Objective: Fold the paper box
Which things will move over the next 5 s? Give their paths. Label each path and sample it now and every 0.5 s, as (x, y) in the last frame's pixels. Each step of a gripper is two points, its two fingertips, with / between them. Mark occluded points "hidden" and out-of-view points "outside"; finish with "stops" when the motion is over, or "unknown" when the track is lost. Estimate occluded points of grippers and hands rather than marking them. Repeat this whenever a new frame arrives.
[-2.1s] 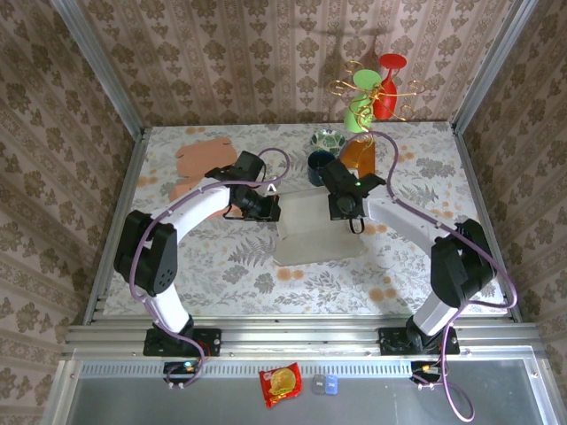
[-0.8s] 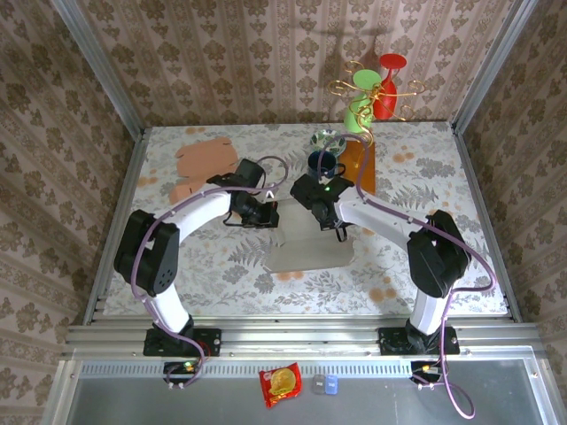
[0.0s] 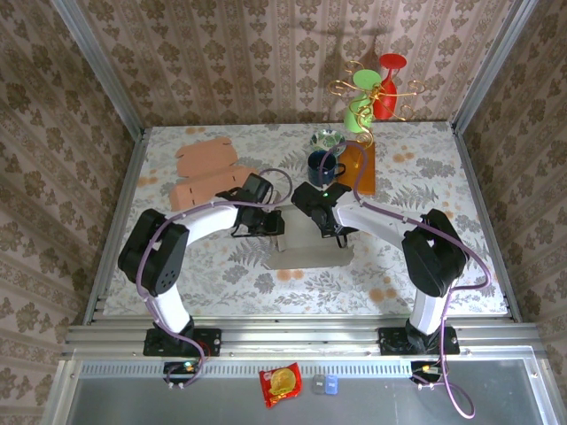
white paper box: (310, 236) (307, 237) (305, 240) (301, 239) (301, 241) (302, 241) (303, 242) (311, 240) (322, 233) (333, 229) (334, 236)
robot's left gripper: (280, 231)/(282, 231) (279, 233)/(281, 233) (275, 234)/(275, 234) (272, 232)/(272, 232) (265, 230)/(273, 231) (271, 230)/(272, 230) (265, 228)/(279, 229) (273, 220)/(288, 220) (239, 217)/(253, 214) (252, 241)/(263, 239) (275, 249)/(286, 248)
robot's right gripper: (345, 225)/(346, 225) (343, 226)/(344, 226) (342, 230)/(343, 230) (339, 231)/(340, 231) (339, 231)/(340, 231) (339, 231)/(339, 231) (340, 231)/(341, 231) (344, 235)/(345, 235) (356, 243)/(357, 243) (351, 259)/(351, 260) (343, 269)/(347, 275)

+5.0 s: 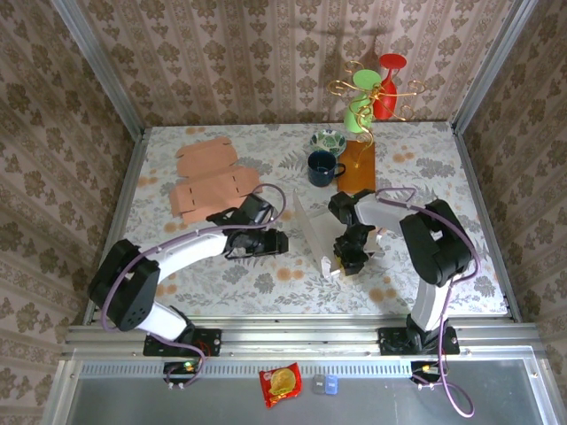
white paper box: (334, 236) (331, 236) (331, 236) (332, 236) (332, 236) (338, 232) (348, 235) (344, 237) stops
robot's left gripper: (275, 249)/(286, 248) (283, 241)/(293, 240) (288, 235)/(298, 234) (289, 234)/(299, 233) (292, 232)/(302, 230) (287, 229)/(298, 229) (276, 226)/(287, 226) (284, 231)/(296, 235) (292, 227)/(305, 233) (296, 224)/(306, 229) (302, 227)/(306, 229)
robot's right gripper: (343, 269)/(347, 275) (346, 239)/(357, 252) (305, 215)/(319, 217) (300, 220)/(312, 220) (304, 219)/(307, 219) (322, 203)/(323, 204) (349, 193)/(349, 193) (347, 197)/(349, 203) (363, 170)/(376, 182) (385, 184)/(398, 189) (380, 186)/(392, 191)

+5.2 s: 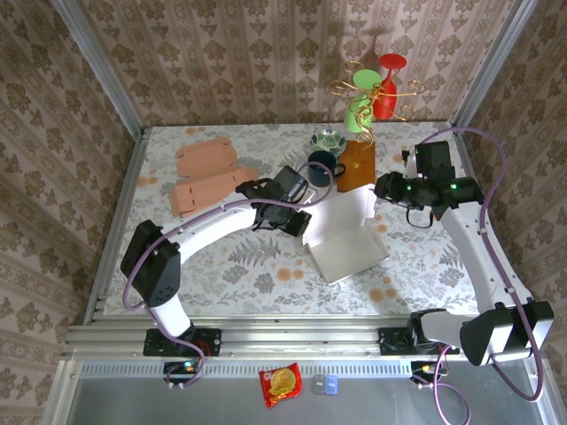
white paper box: (344, 235) (318, 241) (294, 243) (290, 241) (291, 239) (294, 231) (297, 220) (299, 213) (301, 215) (304, 217) (308, 225)
robot's left gripper: (302, 227)/(303, 228) (282, 222)/(283, 222) (255, 212)/(255, 212) (256, 213)/(256, 213) (256, 212)/(257, 212) (259, 208)/(259, 208) (261, 201)/(261, 201) (265, 193)/(265, 193) (270, 201)/(270, 201) (273, 205)/(273, 205) (278, 211)/(278, 211)
robot's right gripper: (378, 188)/(391, 192) (374, 191)/(387, 194) (346, 214)/(359, 209) (334, 225)/(345, 220) (331, 221)/(336, 219) (332, 210)/(333, 210) (329, 196)/(329, 196) (330, 192)/(331, 192) (333, 198)/(333, 198) (334, 205)/(335, 205) (330, 212)/(342, 211)

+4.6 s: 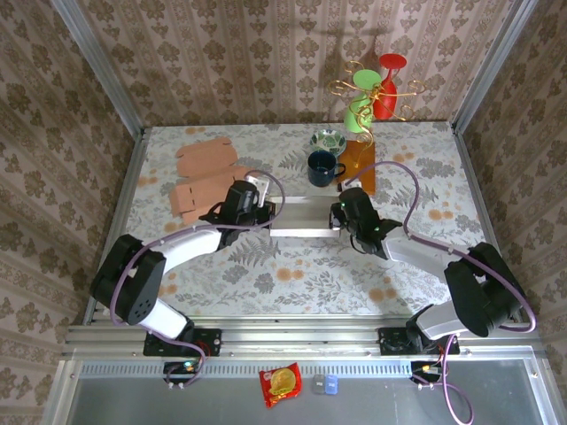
white paper box: (305, 217) (309, 227) (312, 235) (312, 237) (312, 238) (313, 238) (314, 238) (316, 236) (318, 233) stops
robot's left gripper: (274, 206)/(274, 206) (279, 211)/(279, 212) (282, 214)/(282, 214) (283, 215)/(283, 215) (284, 216)/(284, 216) (284, 216)/(284, 216) (283, 216)/(284, 216) (279, 218)/(284, 219) (268, 216)/(281, 218) (281, 223)/(291, 219) (289, 230)/(295, 227)
robot's right gripper: (335, 206)/(336, 206) (326, 211)/(345, 212) (332, 211)/(350, 225) (344, 215)/(350, 236) (331, 211)/(332, 225) (328, 211)/(328, 223) (327, 214)/(327, 224) (328, 222)/(328, 223) (332, 231)/(332, 232) stops

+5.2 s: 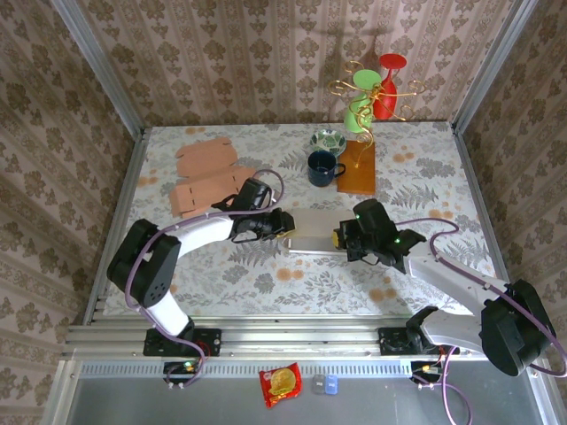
robot's left gripper: (289, 230)/(294, 228) (290, 234)/(294, 232) (289, 236)/(294, 234) (289, 236)/(294, 234) (289, 237)/(294, 235) (289, 238)/(293, 236) (285, 237)/(293, 235) (282, 239)/(292, 236) (282, 238)/(292, 235) (282, 244)/(290, 241) (285, 242)/(289, 241)
robot's right gripper: (334, 236)/(334, 237) (346, 234)/(352, 250) (368, 226)/(381, 238) (355, 220)/(364, 224) (348, 224)/(356, 227) (350, 229)/(355, 231) (348, 229)/(359, 233) (346, 234)/(356, 237) stops

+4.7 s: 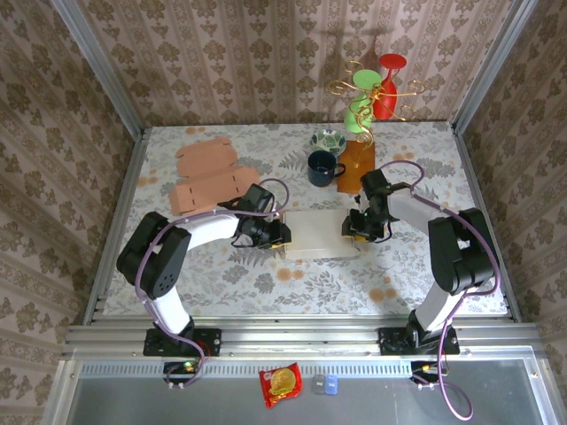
white paper box: (320, 234) (320, 232) (320, 231) (318, 228) (318, 227) (316, 224) (317, 225) (318, 231) (321, 234) (316, 234) (305, 238)
robot's left gripper: (283, 243)/(289, 241) (286, 242)/(289, 241) (287, 241)/(288, 241) (285, 242)/(286, 242) (284, 242)/(285, 242) (274, 226)/(283, 227) (282, 225)/(291, 246) (279, 230)/(287, 252) (288, 230)/(292, 244) (289, 234)/(292, 242) (277, 238)/(278, 246)
robot's right gripper: (345, 235)/(356, 238) (344, 232)/(358, 237) (339, 223)/(353, 231) (338, 222)/(353, 231) (330, 217)/(340, 225) (329, 214)/(334, 220) (331, 215)/(334, 224) (332, 224)/(335, 233) (333, 230)/(335, 241) (342, 213)/(347, 237) (352, 208)/(361, 213)

